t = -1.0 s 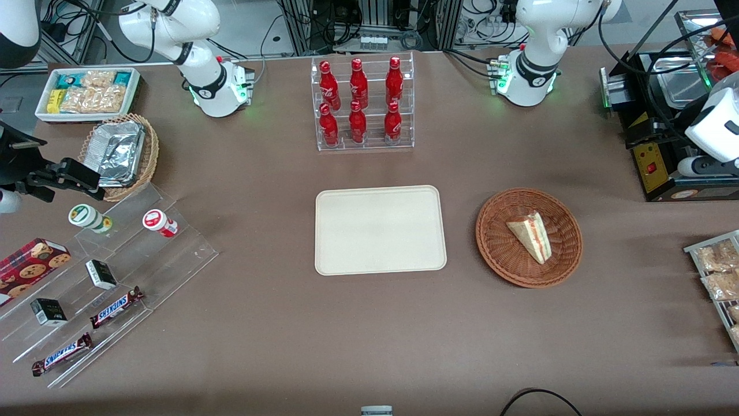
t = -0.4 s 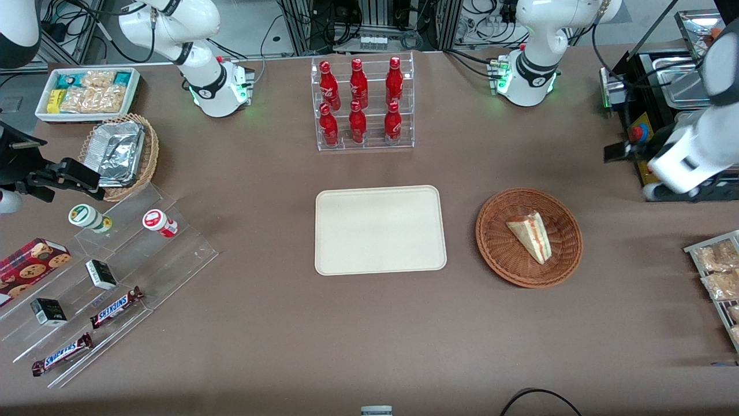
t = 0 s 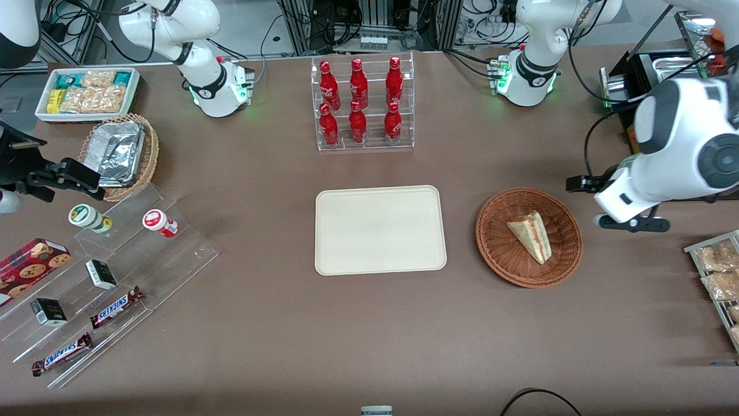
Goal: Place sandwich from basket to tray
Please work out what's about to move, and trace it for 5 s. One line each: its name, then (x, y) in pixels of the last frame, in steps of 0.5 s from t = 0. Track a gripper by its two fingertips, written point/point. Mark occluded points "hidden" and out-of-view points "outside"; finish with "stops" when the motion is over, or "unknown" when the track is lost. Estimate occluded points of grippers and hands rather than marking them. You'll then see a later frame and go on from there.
triangular sandwich: (531, 237) (531, 237) (531, 237) (531, 237) (531, 237) (529, 234) (508, 220) (449, 217) (399, 221) (379, 225) (379, 228)
gripper: (572, 188)/(611, 190) (553, 207)/(588, 205) (533, 222)/(562, 208) (522, 228)/(545, 208) (523, 230)/(539, 213) (528, 224)/(533, 220) (504, 202)/(509, 200) (447, 198)/(451, 197) (397, 205)/(401, 204) (374, 207)/(378, 206) (374, 213)/(384, 210)

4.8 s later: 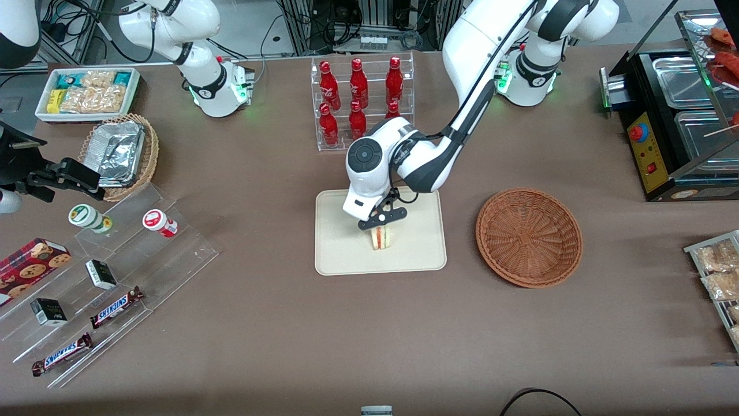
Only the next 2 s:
gripper: (375, 210)/(380, 209) (366, 216)/(390, 208) (374, 202)/(407, 193) (437, 206)/(473, 195) (485, 201)/(524, 194)

